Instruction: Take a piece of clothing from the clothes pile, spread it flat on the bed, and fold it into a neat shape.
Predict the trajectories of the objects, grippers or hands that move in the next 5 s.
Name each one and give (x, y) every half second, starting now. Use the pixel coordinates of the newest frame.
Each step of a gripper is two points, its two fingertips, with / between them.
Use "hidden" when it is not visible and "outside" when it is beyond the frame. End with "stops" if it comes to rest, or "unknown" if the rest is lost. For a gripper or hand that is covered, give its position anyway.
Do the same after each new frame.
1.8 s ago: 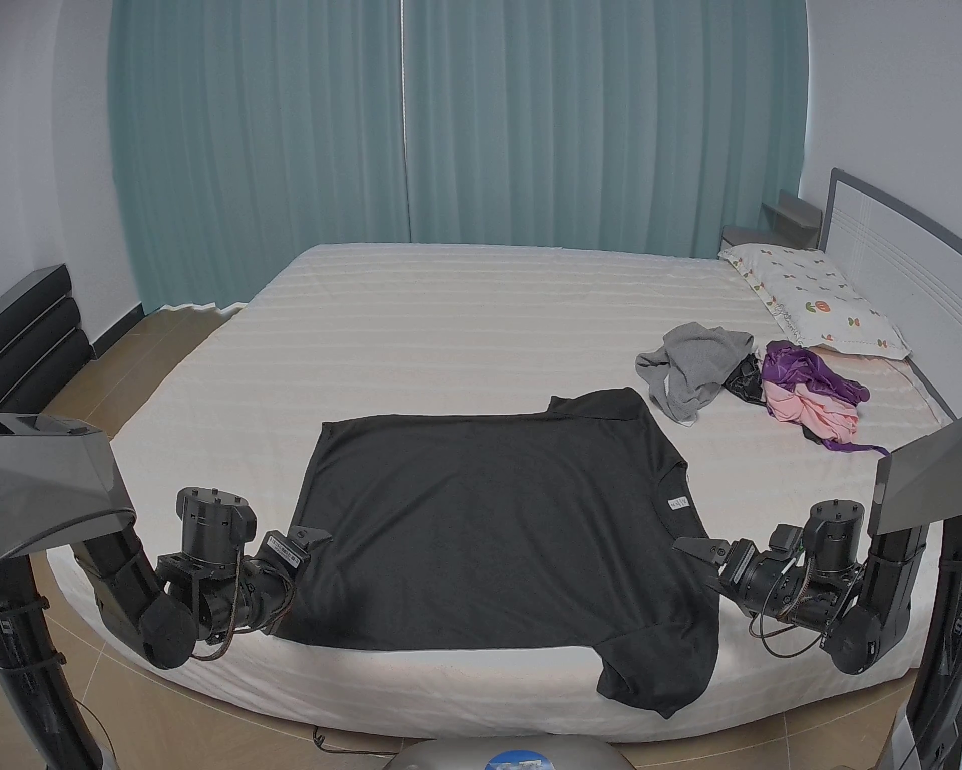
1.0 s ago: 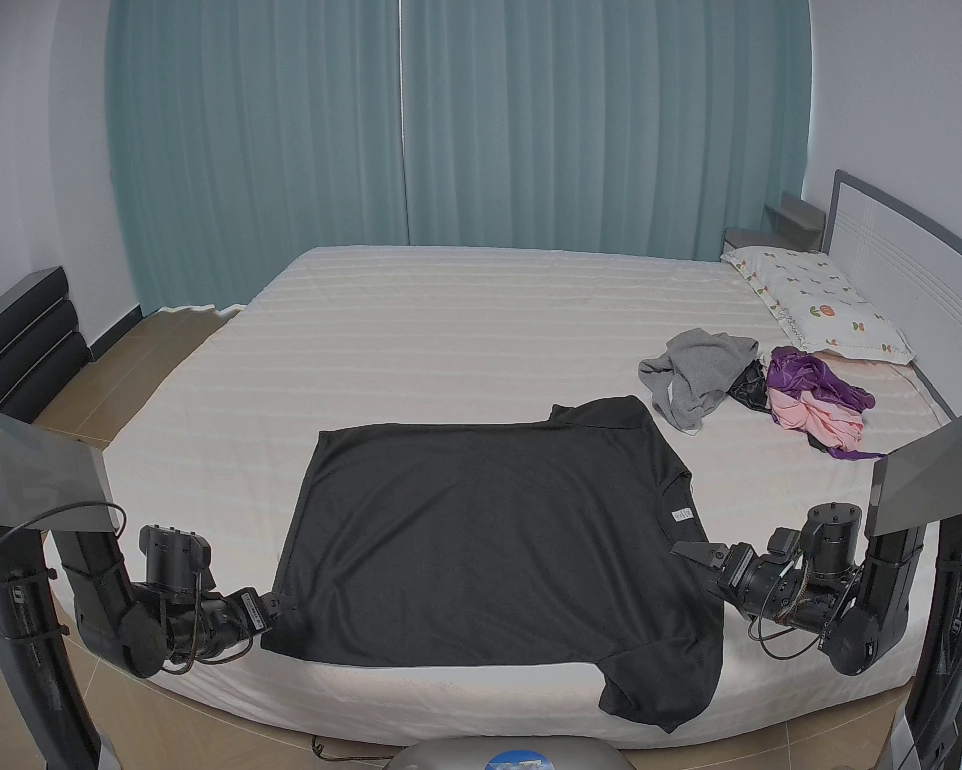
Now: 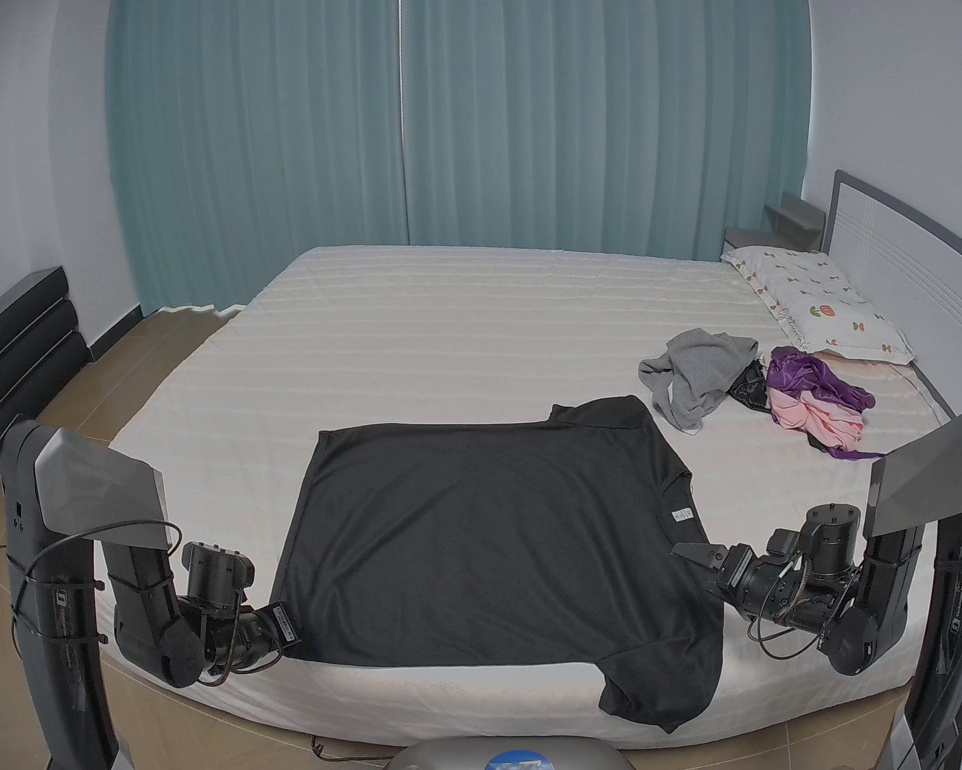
robot's left gripper: (277, 632)/(297, 624) (272, 621)/(276, 620) (276, 624)/(279, 622) (272, 622)/(275, 620) (266, 623)/(269, 621) (269, 626)/(272, 624) stops
robot's right gripper: (676, 550)/(706, 585) (682, 553)/(716, 582) (681, 589)/(723, 611) (684, 594)/(725, 616) (692, 592)/(715, 605) (713, 563)/(715, 564) (705, 531)/(707, 532) (692, 548)/(727, 575) (681, 612)/(719, 630) (668, 622)/(708, 636) (686, 628)/(694, 631)

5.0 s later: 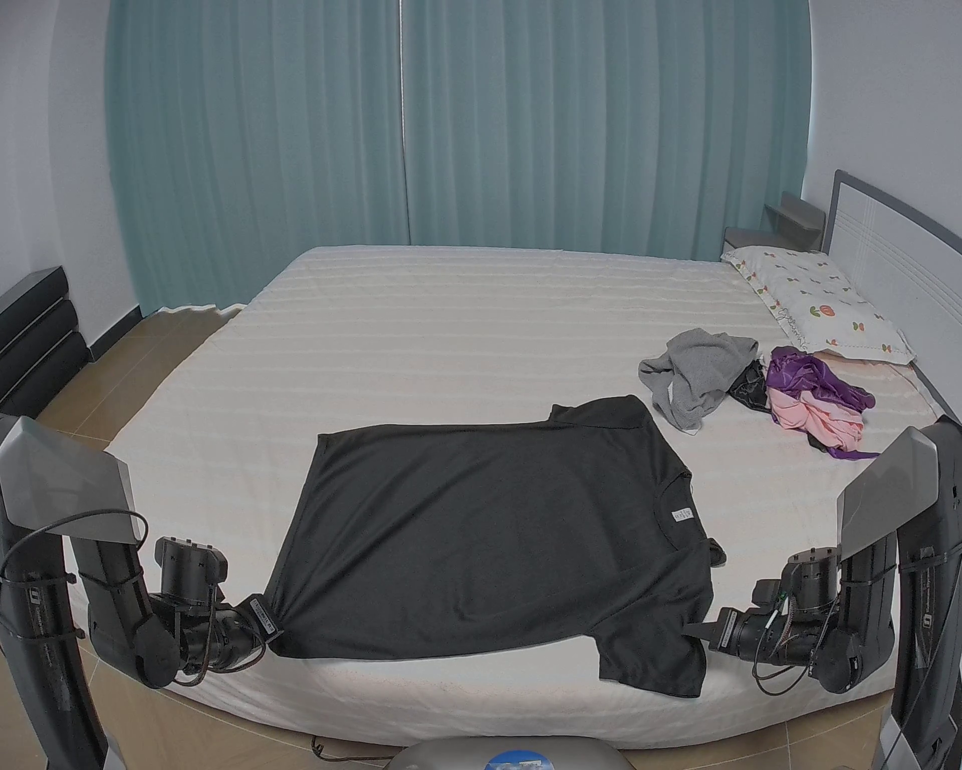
robot's left gripper: (275, 628)/(278, 626) (266, 628)/(269, 626) (262, 628)/(265, 626) (277, 639)/(280, 638) (258, 654)/(309, 634) (270, 656)/(327, 651) (268, 666)/(328, 670) (292, 672)/(299, 672) (285, 666)/(288, 667) (267, 676)/(271, 676) (246, 675)/(250, 675)
robot's right gripper: (686, 628)/(694, 631) (712, 636)/(715, 637) (727, 654)/(729, 655) (747, 666)/(749, 666) (747, 661)/(749, 662) (748, 656)/(750, 657) (747, 655)/(749, 656) (748, 654)/(750, 655) (749, 655)/(751, 655) (749, 658)/(751, 658) (750, 671)/(752, 671)

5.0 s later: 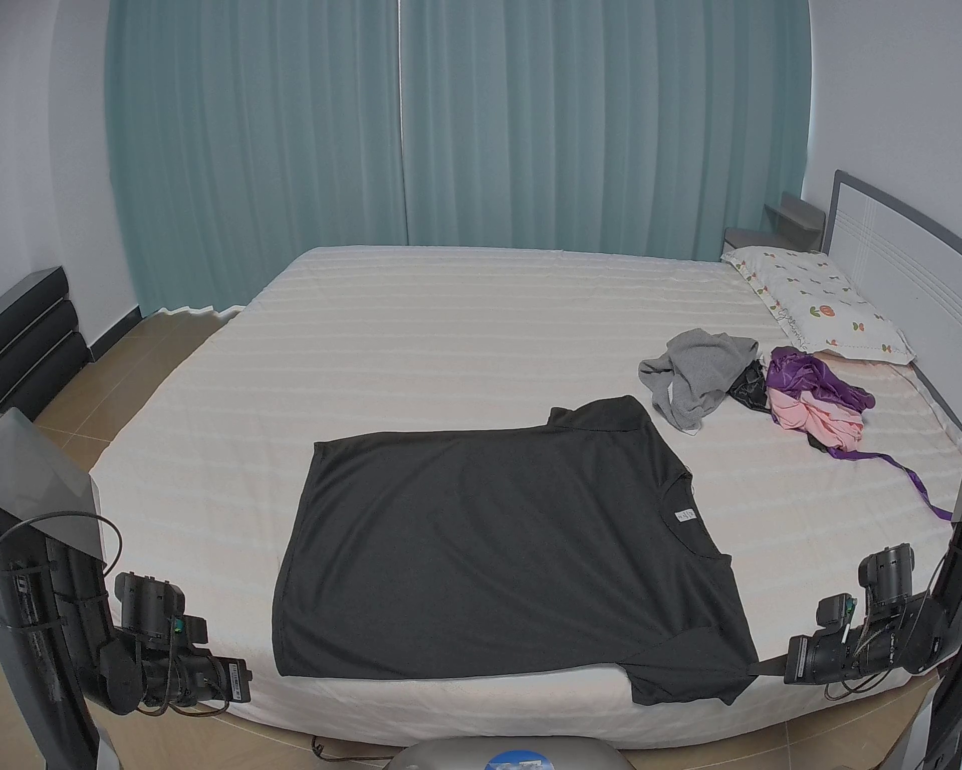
black t-shirt: (517, 555) (517, 556) (517, 556) (518, 558) (519, 560) (520, 563) (520, 576) (520, 591) (523, 579) (521, 565) (520, 553)
robot's left gripper: (246, 675)/(250, 675) (264, 669)/(268, 670) (266, 664)/(325, 679) (286, 670)/(309, 676) (290, 683)/(294, 684) (268, 677)/(271, 678) (255, 674)/(259, 675) (242, 697)/(245, 699) (240, 652)/(243, 653) (256, 594)/(259, 594) (251, 588)/(254, 587)
robot's right gripper: (750, 671)/(752, 671) (751, 670)/(753, 670) (751, 670)/(753, 670) (750, 669)/(753, 670) (751, 671)/(753, 671) (753, 683)/(756, 683) (765, 700)/(767, 700) (769, 715)/(771, 714) (774, 673)/(777, 673) (771, 602)/(773, 602) (771, 604)/(773, 604)

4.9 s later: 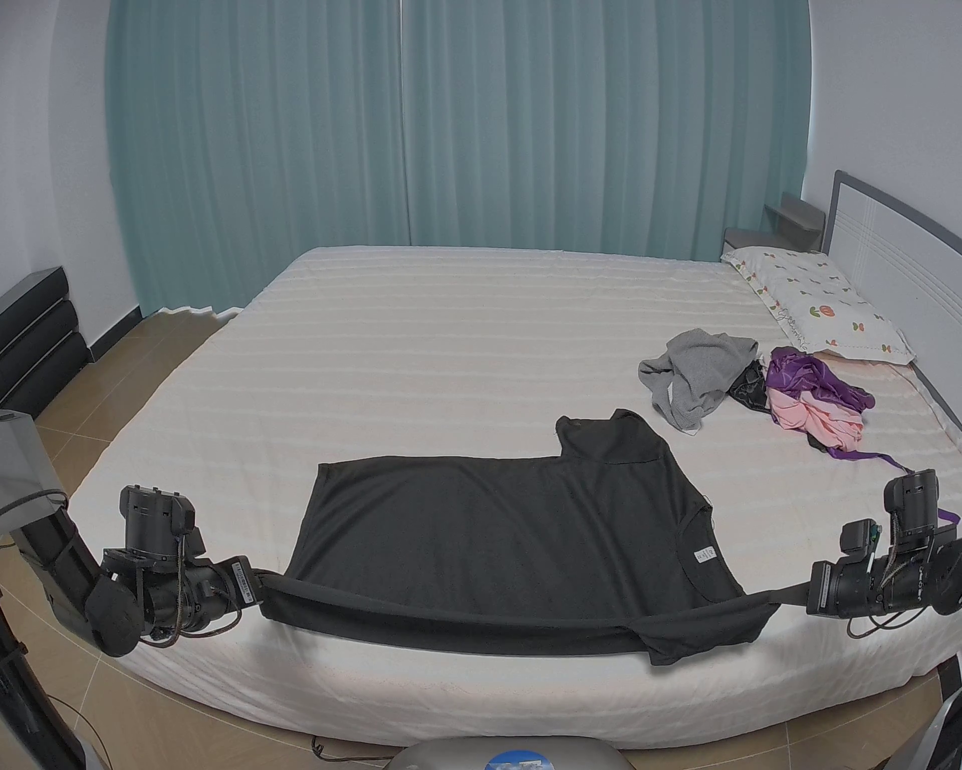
black t-shirt: (520, 553) (518, 552) (517, 551) (516, 550) (516, 550) (515, 550) (503, 551) (485, 555) (484, 561) stops
robot's left gripper: (252, 585)/(256, 584) (246, 595)/(250, 594) (262, 574)/(266, 573) (278, 569)/(281, 568) (274, 580)/(308, 563) (258, 583)/(305, 548) (266, 582)/(314, 543) (261, 570)/(304, 525) (244, 582)/(290, 542) (248, 575)/(292, 536) (267, 562)/(274, 557)
robot's right gripper: (772, 598)/(774, 598) (772, 609)/(775, 609) (758, 581)/(760, 582) (735, 566)/(738, 567) (703, 569)/(739, 582) (699, 572)/(736, 595) (697, 580)/(732, 607) (696, 575)/(729, 605) (687, 586)/(722, 614) stops

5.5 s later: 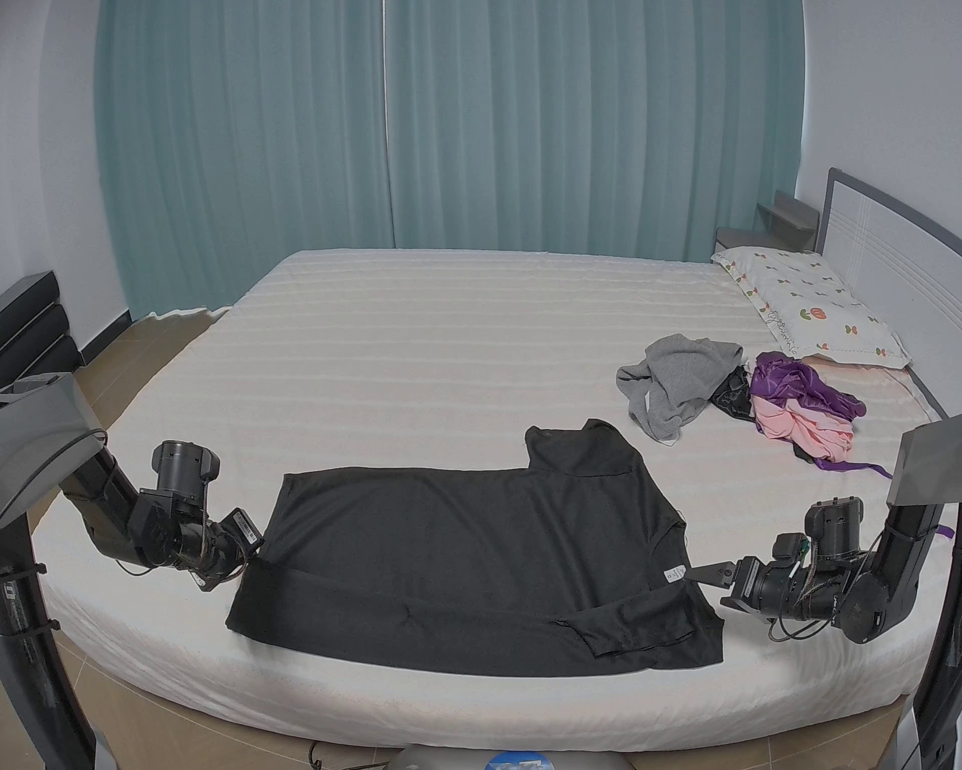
robot's left gripper: (251, 558)/(254, 555) (242, 560)/(245, 557) (240, 558)/(243, 555) (240, 558)/(242, 556) (239, 558)/(241, 555) (230, 558)/(232, 556) (205, 566)/(208, 563) (195, 598)/(198, 596) (190, 617)/(193, 615) (190, 640)/(193, 638) (198, 627)/(201, 625)
robot's right gripper: (686, 576)/(722, 601) (661, 557)/(698, 578) (651, 572)/(690, 588) (654, 572)/(689, 586) (680, 578)/(683, 579) (703, 583)/(705, 583) (728, 590)/(730, 591) (737, 586)/(739, 586) (738, 588)/(740, 589) (741, 610)/(743, 610) (733, 595)/(735, 596)

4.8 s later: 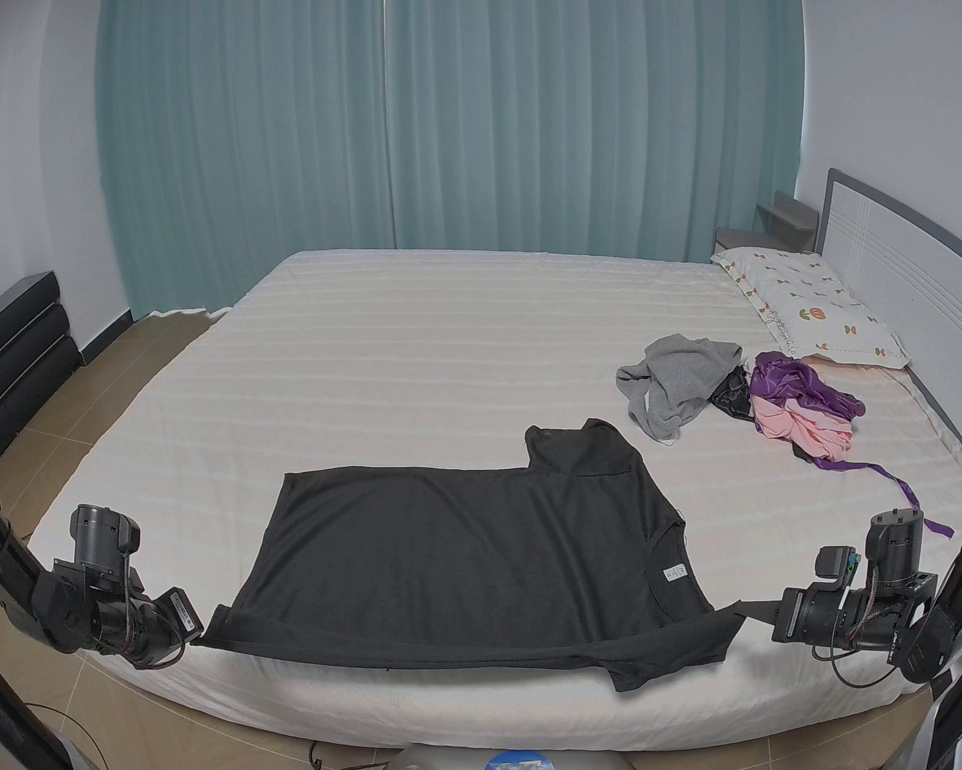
black t-shirt: (478, 565) (479, 565) (480, 565) (481, 563) (481, 562) (481, 562) (481, 558) (479, 539) stops
robot's left gripper: (194, 636)/(197, 634) (205, 607)/(208, 605) (222, 591)/(225, 589) (235, 589)/(238, 587) (231, 601)/(268, 579) (227, 605)/(272, 565) (222, 618)/(257, 566) (225, 625)/(260, 574) stops
robot's right gripper: (738, 607)/(741, 607) (720, 572)/(723, 573) (704, 558)/(706, 559) (692, 558)/(694, 558) (667, 558)/(699, 567) (647, 562)/(688, 594) (616, 586)/(657, 622) (608, 562)/(647, 600) (604, 558)/(645, 597) (598, 552)/(641, 591) (602, 536)/(645, 576)

